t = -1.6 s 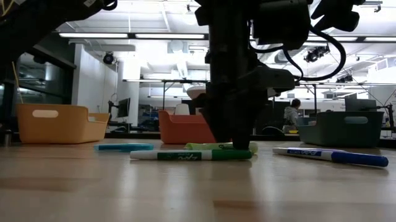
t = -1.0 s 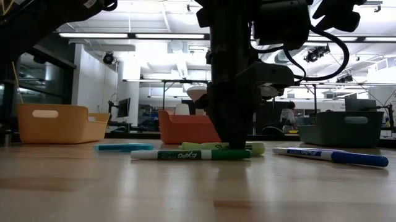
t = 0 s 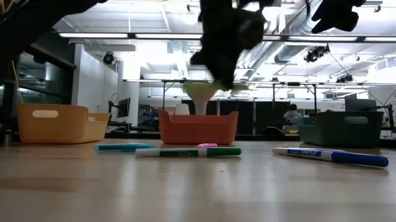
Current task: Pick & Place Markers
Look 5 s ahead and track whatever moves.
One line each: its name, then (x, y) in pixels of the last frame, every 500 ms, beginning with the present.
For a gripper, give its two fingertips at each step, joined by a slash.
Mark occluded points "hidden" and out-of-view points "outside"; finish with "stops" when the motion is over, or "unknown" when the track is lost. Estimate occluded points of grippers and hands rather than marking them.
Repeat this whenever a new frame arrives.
yellow highlighter: (215, 87) (204, 63) (192, 39) (142, 52) (92, 65) (74, 91) (71, 103) (64, 112) hidden hidden hidden
robot's left gripper: (225, 82)/(229, 81) (218, 49)/(220, 47) (198, 33)/(201, 31) (169, 33)/(171, 32) (107, 55)/(110, 55) (79, 94)/(83, 94) (80, 99)/(84, 99) (68, 111)/(73, 111) (61, 118)/(68, 119) (66, 113)/(82, 114) (116, 79)/(122, 75)
robot's right gripper: (313, 20)/(313, 31) (313, 22)/(312, 32) (312, 22)/(312, 32) (312, 24)/(314, 30) (329, 12)/(330, 20) (328, 13)/(329, 20) (328, 12)/(329, 20) stops

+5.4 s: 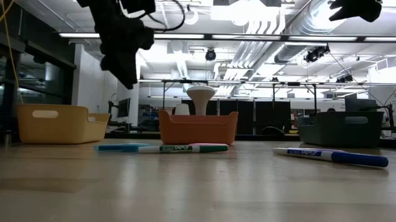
green Expo marker: (183, 149) (183, 149) (183, 149) (183, 149) (183, 149) (183, 149) (185, 149) (187, 150) (188, 150) (172, 137) (188, 96)
robot's left gripper: (134, 79)/(138, 74) (156, 99)/(156, 93) (176, 111)/(178, 102) (178, 128)/(181, 125) (176, 139)/(178, 142) (170, 155)/(172, 159) (170, 157)/(171, 159) (164, 170)/(164, 171) (166, 160)/(166, 160) (155, 138)/(155, 138) (182, 88)/(182, 88)

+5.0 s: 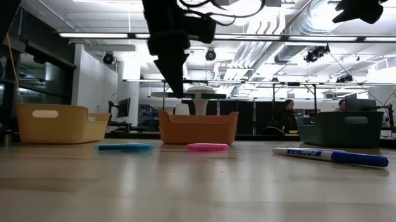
green Expo marker: (188, 96) (191, 101) (194, 103) hidden hidden hidden hidden hidden hidden hidden hidden
robot's left gripper: (182, 88)/(182, 88) (185, 93)/(185, 94) (192, 96)/(192, 96) (190, 110)/(190, 110) (191, 111)/(191, 111) (201, 94)/(201, 94) (247, 55)/(246, 55) (277, 70)/(268, 74) (296, 81)/(286, 87) (281, 84)/(278, 86) (198, 86)/(196, 81)
robot's right gripper: (335, 11)/(333, 21) (335, 11)/(333, 21) (335, 11)/(333, 21) (335, 11)/(334, 21) (336, 11)/(334, 21) (336, 10)/(334, 21) (338, 10)/(335, 21) (339, 10)/(336, 21) (339, 11)/(336, 22) (332, 20)/(329, 33) (308, 37)/(307, 48)

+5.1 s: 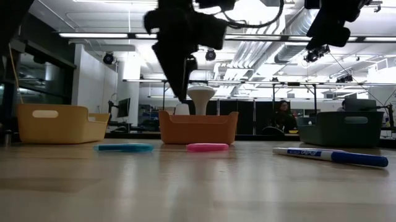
light blue highlighter: (124, 147) (124, 147) (124, 147) (124, 147) (126, 147) (143, 136) (203, 82) (243, 41) (253, 26) (255, 25) (256, 30)
robot's left gripper: (183, 90)/(179, 85) (118, 110)/(112, 109) (119, 137)/(112, 141) (115, 150)/(107, 152) (112, 156)/(110, 156) (139, 144)/(138, 144) (201, 92)/(202, 92) (246, 28)/(247, 27) (253, 19)/(255, 18) (255, 17)/(256, 16) (238, 34)/(245, 27)
robot's right gripper: (308, 36)/(307, 48) (311, 29)/(309, 41) (310, 27)/(308, 39) (312, 25)/(309, 39) (305, 44)/(302, 58) (295, 40)/(289, 56) (280, 45)/(275, 61) (262, 17)/(258, 34) (252, 10)/(249, 26) (251, 15)/(250, 19) (251, 16)/(250, 20)

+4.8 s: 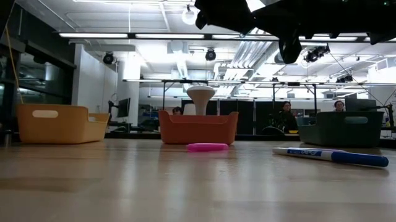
light blue highlighter: (255, 25) (259, 39) (282, 59) (309, 72) hidden hidden hidden hidden hidden hidden hidden
robot's left gripper: (251, 22)/(257, 16) (200, 42)/(205, 39) (176, 39)/(180, 39) (197, 22)/(201, 25) (201, 39)/(204, 39) (203, 41)/(206, 40) (196, 47)/(198, 46) (177, 65)/(179, 62) (144, 55)/(147, 48) (118, 57)/(120, 49) (103, 72)/(105, 63)
robot's right gripper: (251, 14)/(250, 18) (251, 34)/(251, 38) (274, 58)/(275, 59) (303, 74)/(305, 74) (325, 107)/(328, 108) (326, 123)/(332, 123) (311, 109)/(316, 110) (279, 65)/(282, 68) (254, 39)/(256, 44) (231, 53)/(230, 58) (228, 76)/(221, 81)

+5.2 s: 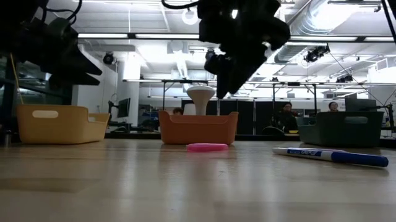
pink highlighter: (207, 147) (207, 147) (207, 147) (207, 147) (208, 147) (208, 147) (219, 141) (245, 125) (277, 111) (310, 110) (325, 122)
robot's left gripper: (100, 73)/(102, 63) (101, 69)/(101, 60) (99, 61)/(94, 50) (94, 58)/(85, 45) stops
robot's right gripper: (231, 92)/(220, 96) (214, 115)/(204, 115) (216, 143)/(204, 141) (216, 150)/(205, 148) (212, 149)/(207, 148) (210, 149)/(208, 149) (213, 143)/(212, 143) (244, 124)/(244, 124) (278, 109)/(279, 110) (309, 109)/(310, 109) (320, 125)/(322, 126)

